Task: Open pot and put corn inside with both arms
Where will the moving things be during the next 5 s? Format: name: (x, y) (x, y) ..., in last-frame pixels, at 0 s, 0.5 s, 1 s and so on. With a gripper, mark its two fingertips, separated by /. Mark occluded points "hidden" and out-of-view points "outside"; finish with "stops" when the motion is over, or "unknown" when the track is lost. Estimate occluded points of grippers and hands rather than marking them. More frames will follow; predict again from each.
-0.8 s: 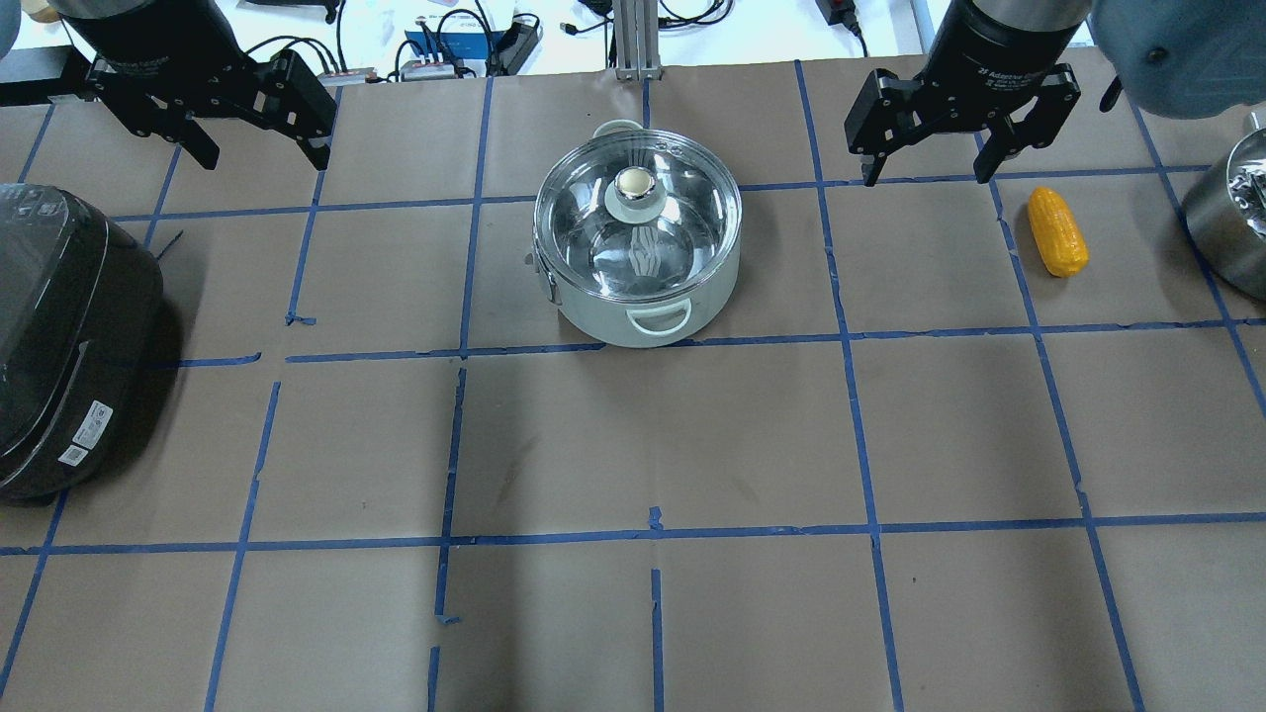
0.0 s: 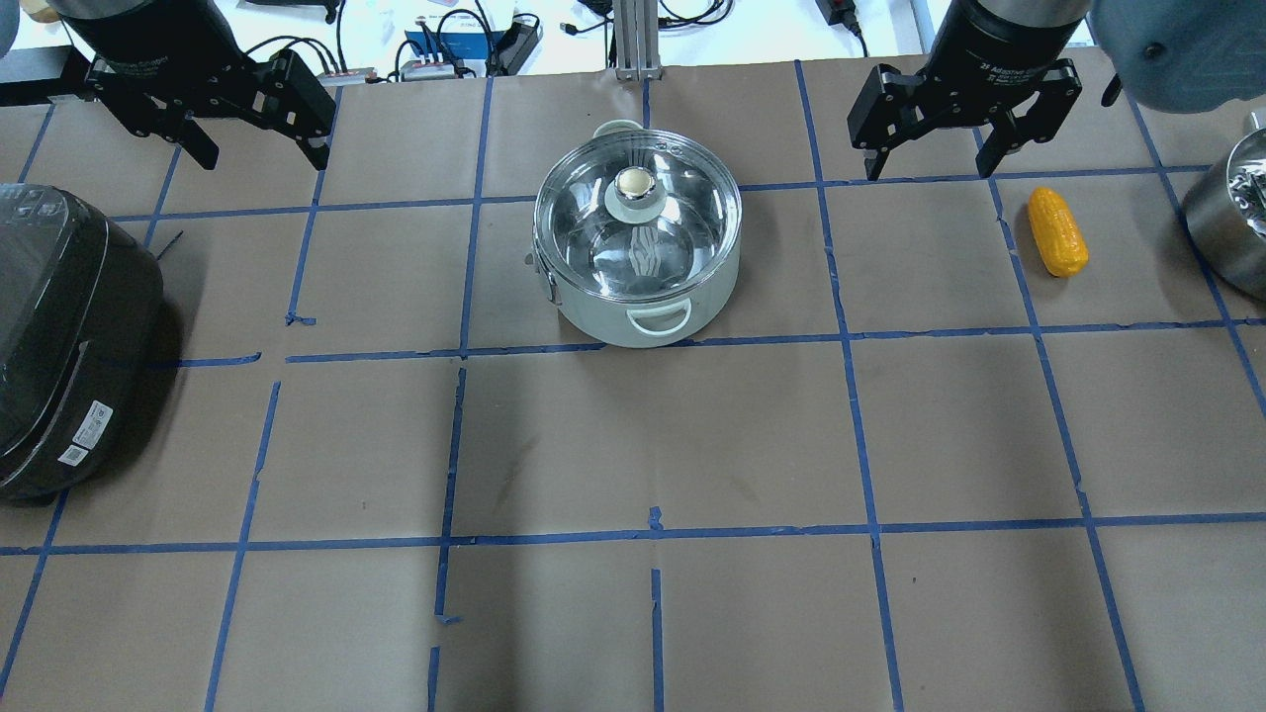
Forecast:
yellow corn cob: (1056, 231) (1056, 231) (1056, 231) (1056, 231) (1056, 231) (1056, 231) (1056, 231) (1058, 225) (1080, 197) (1118, 165) (1095, 142)
robot's left gripper: (219, 162)/(321, 162) (219, 162)/(321, 163) (221, 162)/(323, 163) (221, 162)/(323, 163) (235, 163)/(334, 163) (387, 164)/(471, 154) (543, 184)/(626, 170) (599, 190)/(680, 176) (611, 198)/(689, 187) (607, 204)/(684, 195) (611, 205)/(671, 198)
robot's right gripper: (874, 173)/(976, 171) (927, 142)/(1030, 140) (1045, 134)/(1143, 130) (1045, 166)/(1123, 157) (1018, 196)/(1084, 188) (1029, 227)/(1091, 221) (1023, 245)/(1080, 240) (1037, 245)/(1065, 242) (1052, 219)/(1082, 216) (1099, 179)/(1135, 176) (1083, 160)/(1124, 154)

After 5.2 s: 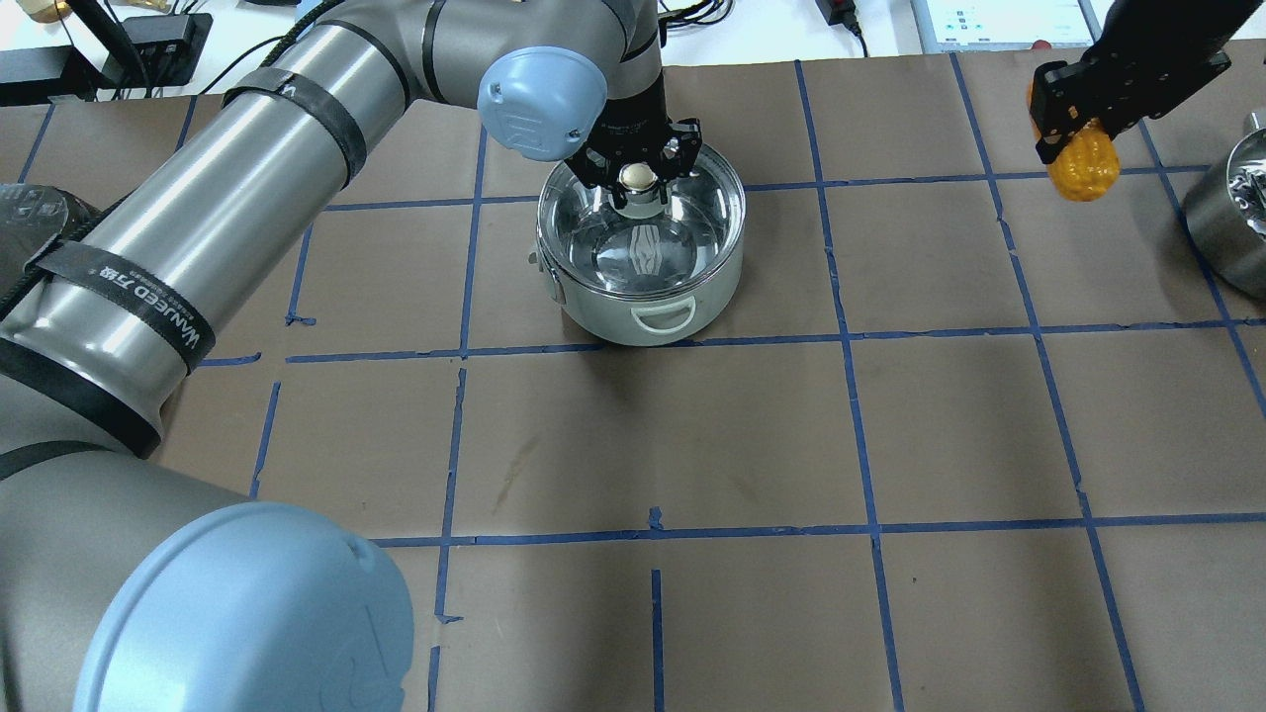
glass pot lid: (641, 214) (606, 187) (477, 159) (306, 151) (241, 230) (320, 237) (349, 250) (364, 258) (374, 267) stops
yellow corn cob: (1070, 134) (957, 109) (817, 114) (680, 144) (639, 195) (639, 218) (639, 239) stops
robot's left gripper: (619, 203)/(659, 199) (591, 177)/(632, 171) (490, 135)/(536, 129) (237, 128)/(282, 127) (206, 217)/(245, 214) (291, 230)/(326, 226) (316, 243)/(349, 239) (336, 249)/(369, 245) (315, 230)/(378, 223) (264, 216)/(344, 205) (309, 216)/(404, 208)
robot's right gripper: (1040, 156)/(1082, 150) (932, 137)/(973, 133) (782, 112)/(821, 108) (649, 155)/(683, 151) (622, 203)/(653, 200) (623, 228)/(652, 225) (612, 226)/(668, 218) (614, 188)/(692, 177) (718, 187)/(810, 179) (833, 198)/(934, 190) (852, 178)/(958, 170)

